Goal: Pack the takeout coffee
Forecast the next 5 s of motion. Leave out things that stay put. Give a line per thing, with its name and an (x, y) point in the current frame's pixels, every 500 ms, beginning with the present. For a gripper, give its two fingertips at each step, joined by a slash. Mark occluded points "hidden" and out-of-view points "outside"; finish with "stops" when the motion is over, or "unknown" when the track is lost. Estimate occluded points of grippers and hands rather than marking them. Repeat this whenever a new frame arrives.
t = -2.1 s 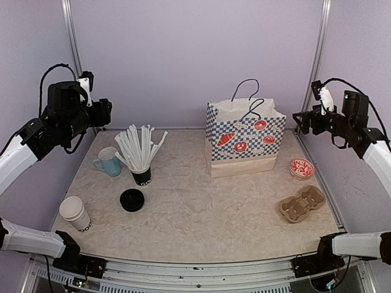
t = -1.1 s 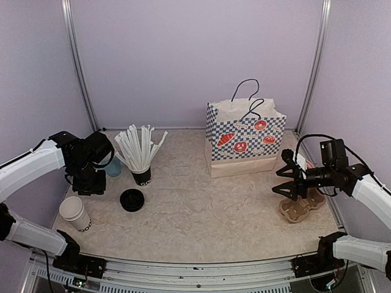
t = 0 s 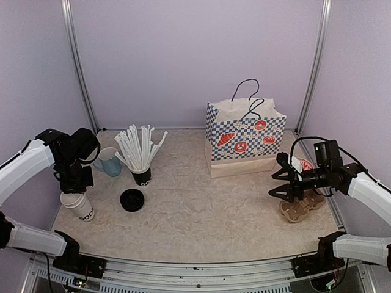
white paper cup: (79, 206) (108, 191) (164, 189) (197, 187) (203, 184) (196, 175) (195, 173) (200, 178) (199, 180) (199, 181) (202, 185)
white paper cup: (76, 203) (105, 187) (160, 185) (193, 182) (198, 179) (191, 170) (190, 168) (195, 174) (191, 173) (169, 160) (129, 169)
robot's left gripper: (82, 191)/(83, 191) (109, 177)/(109, 177) (168, 182)/(169, 182) (200, 175)/(200, 175) (204, 174)/(204, 174) (194, 160)/(194, 160) (193, 164)/(193, 164) (198, 167)/(198, 167) (194, 168)/(194, 168) (162, 137)/(162, 137) (124, 138)/(125, 138)
robot's right gripper: (269, 193)/(272, 177) (258, 182)/(259, 167) (235, 184)/(234, 165) (213, 204)/(210, 184) (209, 202)/(207, 182) (215, 213)/(212, 200) (215, 199)/(211, 178) (211, 197)/(206, 180) (211, 197)/(207, 184) (215, 199)/(211, 187) (219, 205)/(215, 192)

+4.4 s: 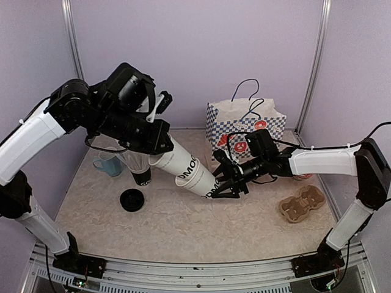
white paper cup: (199, 180) (202, 185) (205, 189) (205, 190) (206, 190) (205, 185) (204, 182) (205, 187) (207, 193) (211, 202) (213, 209)
white paper cup: (173, 159) (134, 168) (94, 177) (84, 187) stops
robot's left gripper: (172, 148)/(172, 148) (130, 134)/(130, 134) (98, 165)/(99, 165) (89, 175)/(90, 175) (89, 179)/(95, 178) (137, 122)/(145, 124) (191, 165)/(197, 175) (204, 180)/(204, 181) (205, 190)/(205, 190) (213, 208)/(213, 208) (216, 211)/(218, 218)
robot's right gripper: (212, 195)/(208, 182) (219, 205)/(215, 193) (220, 204)/(216, 192) (222, 205)/(216, 193) (222, 206)/(217, 193) (221, 200)/(215, 188) (220, 197)/(214, 185) (221, 197)/(214, 184) (252, 184)/(252, 165) (255, 178)/(259, 159) (255, 178)/(259, 160)

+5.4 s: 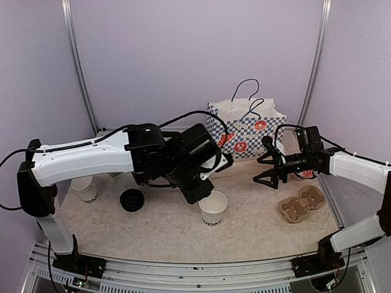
robot's left gripper: (202, 186)/(208, 195) (145, 197)/(153, 202) (138, 198)/(145, 200) (139, 200)/(144, 202) (139, 204)/(142, 205) (137, 203)/(142, 205) (137, 205)/(139, 206) (140, 195)/(142, 196) (138, 202)/(139, 203) (137, 204)/(138, 205) (140, 190)/(146, 194)

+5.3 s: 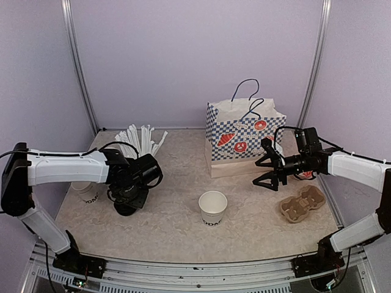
black plastic lid: (125, 203) (125, 203) (125, 203) (147, 190) (177, 168) (205, 133) (218, 116) (220, 115) (221, 117) (222, 119) (228, 128)
robot's left gripper: (131, 200)/(137, 202) (133, 204)/(140, 207) (133, 206)/(137, 207) (136, 203)/(139, 204) (197, 160)/(199, 161) (227, 135)/(228, 135) (221, 116)/(222, 116) (222, 116)/(222, 116) (223, 117)/(224, 117) (225, 119)/(225, 119) (214, 134)/(221, 135)
robot's right gripper: (254, 182)/(256, 164) (254, 183)/(256, 165) (253, 183)/(256, 166) (253, 183)/(256, 166) (252, 160)/(253, 143) (241, 128)/(236, 111) (232, 130)/(224, 114) (230, 127)/(220, 111) (230, 127)/(218, 112) (227, 127)/(217, 116) (229, 132)/(222, 121)

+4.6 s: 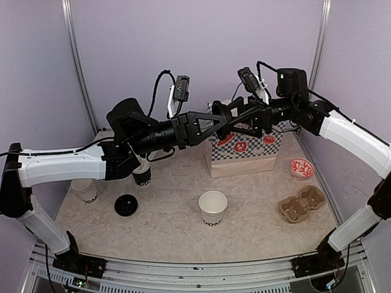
white paper cup: (213, 209) (213, 209) (213, 209) (216, 211) (219, 213) (222, 214) stops
black plastic lid: (222, 119) (231, 132) (236, 153) (233, 168) (230, 182) (228, 194) (226, 199) (224, 203) (223, 205) stops
robot's left gripper: (225, 119)/(225, 119) (206, 144)/(216, 147) (177, 201)/(190, 205) (183, 199)/(194, 203) (200, 209)/(210, 213) (177, 195)/(198, 201) (167, 195)/(192, 200) (164, 195)/(188, 199) (163, 195)/(187, 199) (165, 193)/(188, 196) (195, 195)/(213, 199)
robot's right gripper: (227, 127)/(217, 117) (233, 139)/(229, 128) (239, 162)/(237, 146) (235, 178)/(232, 159) (235, 192)/(230, 173) (233, 205)/(227, 186) (231, 210)/(225, 192) (230, 212)/(223, 194) (229, 216)/(221, 196) (229, 210)/(221, 185) (241, 209)/(238, 188)

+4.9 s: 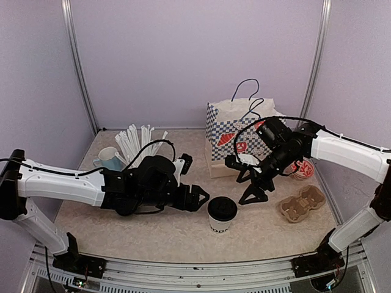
white paper cup: (221, 217) (221, 217) (221, 217) (220, 217) (218, 217) (218, 217) (218, 217) (217, 217) (212, 213) (214, 209) (214, 209)
black plastic lid: (222, 208) (222, 208) (222, 209) (221, 210) (219, 210) (219, 210) (219, 210) (217, 206) (211, 202) (216, 201) (216, 201)
robot's left gripper: (189, 193)/(208, 197) (203, 202)/(220, 207) (204, 203)/(218, 207) (207, 203)/(220, 206) (208, 203)/(220, 206) (204, 195)/(220, 203) (183, 160)/(207, 173) (164, 150)/(190, 159) (153, 152)/(178, 159) (161, 163)/(184, 169) (183, 185)/(196, 186)
robot's right gripper: (240, 203)/(238, 182) (236, 211)/(234, 188) (232, 216)/(228, 193) (230, 220)/(225, 200) (229, 221)/(225, 201) (235, 221)/(230, 197) (236, 216)/(231, 191) (223, 220)/(217, 195) (214, 214)/(211, 192) (219, 215)/(216, 188) (233, 187)/(234, 173)

